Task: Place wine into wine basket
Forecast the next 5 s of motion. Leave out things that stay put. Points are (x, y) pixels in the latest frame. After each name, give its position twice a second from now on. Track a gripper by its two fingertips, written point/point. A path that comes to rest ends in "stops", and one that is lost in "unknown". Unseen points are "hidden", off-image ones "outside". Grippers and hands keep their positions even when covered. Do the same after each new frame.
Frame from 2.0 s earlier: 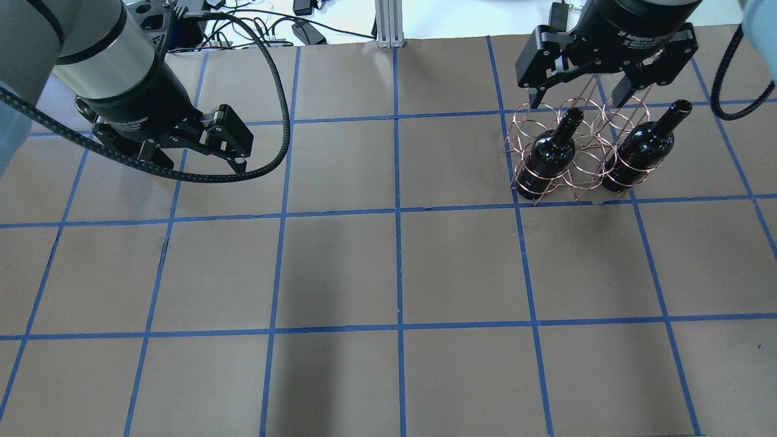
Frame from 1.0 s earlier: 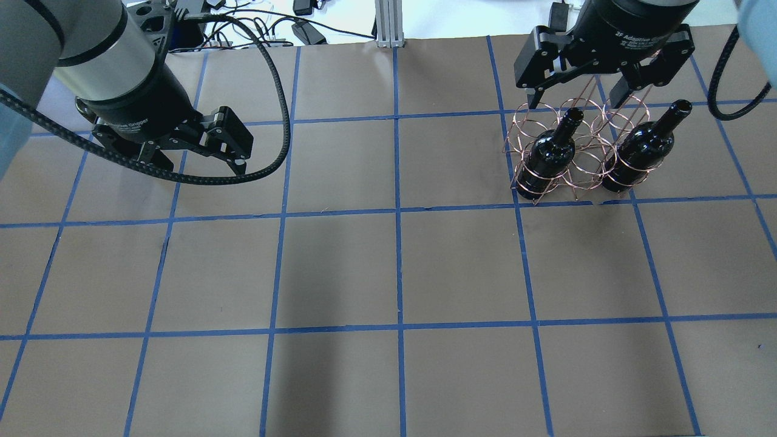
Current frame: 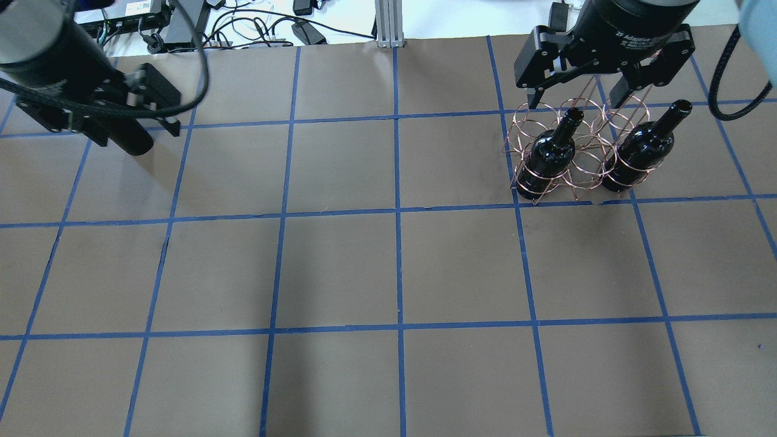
robot's left gripper: (108, 141)/(173, 131) outside/(58, 103) outside/(51, 75) (21, 79)/(69, 75) (34, 84)/(78, 79) (48, 86)/(90, 79) (52, 81)/(93, 76) (58, 75)/(97, 74) (60, 76)/(97, 76) (76, 83)/(90, 83) (76, 80)/(90, 80)

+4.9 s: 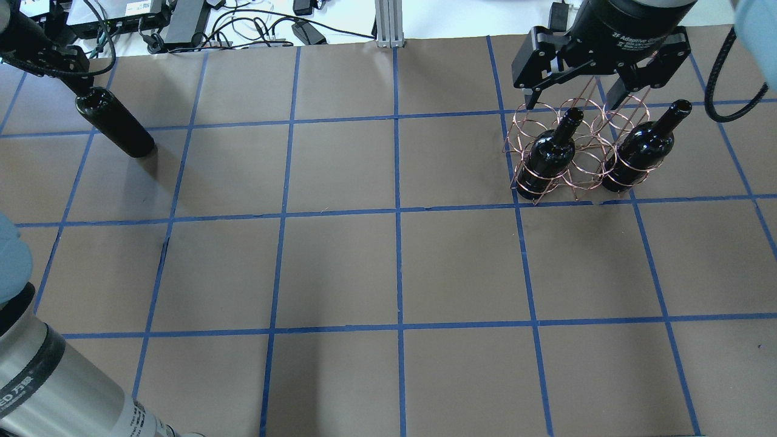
dark wine bottle: (109, 115) (134, 109) (175, 115) (217, 122) (264, 132) (319, 165) (325, 178) (327, 185) (329, 191) stops
robot's left gripper: (76, 82)/(91, 82) (93, 72)/(108, 71) (145, 71)/(160, 68) (200, 85)/(216, 81) (255, 103)/(271, 99) (300, 130)/(317, 128) (307, 142)/(324, 141) (308, 150)/(325, 149) (311, 155)/(328, 154) (314, 157)/(331, 157) (293, 157)/(340, 156)

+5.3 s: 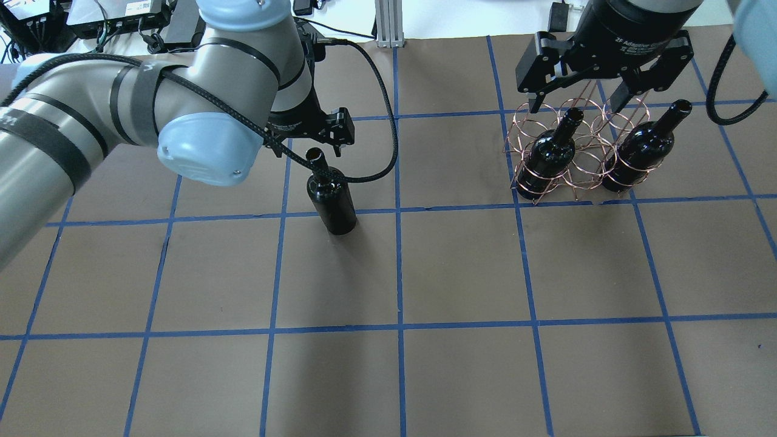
dark wine bottle: (330, 195) (330, 195) (330, 195) (330, 195) (330, 195) (330, 195) (330, 195) (330, 195) (330, 194) (348, 188) (451, 181)
robot's left gripper: (277, 148)/(332, 147) (217, 114)/(282, 106) (123, 99)/(190, 90) (93, 119)/(162, 110) (99, 128)/(168, 121) (101, 131)/(169, 129) (99, 131)/(167, 129) (99, 133)/(168, 131) (98, 134)/(167, 133) (98, 134)/(167, 133) (127, 136)/(195, 136)
robot's right gripper: (536, 106)/(612, 107) (534, 107)/(610, 108) (530, 111)/(605, 114) (461, 101)/(531, 107) (365, 114)/(425, 125) (324, 114)/(379, 131) (296, 138)/(348, 153) (297, 158)/(344, 170) (311, 166)/(334, 172) (324, 156)/(343, 160) (433, 153)/(457, 154)

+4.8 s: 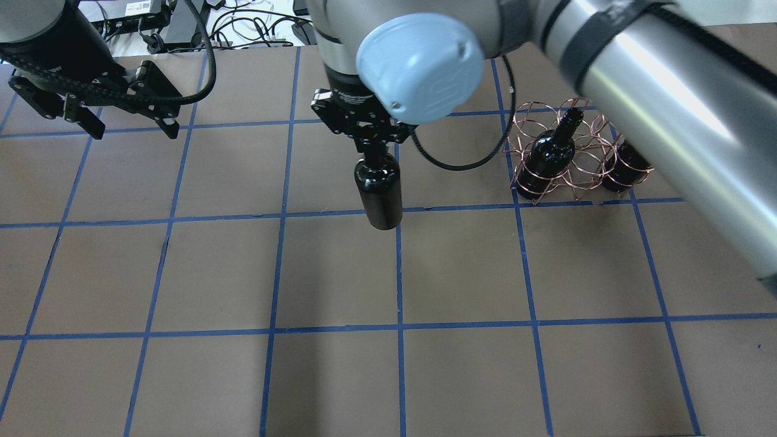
dark wine bottle: (378, 183) (531, 179) (614, 166) (630, 128) (620, 108) (613, 119) (606, 130) (597, 143) (594, 151) stops
robot's left gripper: (104, 135)/(173, 134) (150, 139)/(218, 138) (160, 147)/(227, 147) (157, 148)/(224, 149) (156, 148)/(224, 149) stops
robot's right gripper: (366, 148)/(386, 152) (525, 143)/(551, 142) (646, 115)/(673, 114) (655, 78)/(680, 77) (641, 66)/(664, 65) (634, 76)/(656, 75) (623, 88)/(644, 87) (615, 99)/(634, 98) (622, 88)/(673, 83) (644, 86)/(720, 81) (559, 115)/(636, 110)

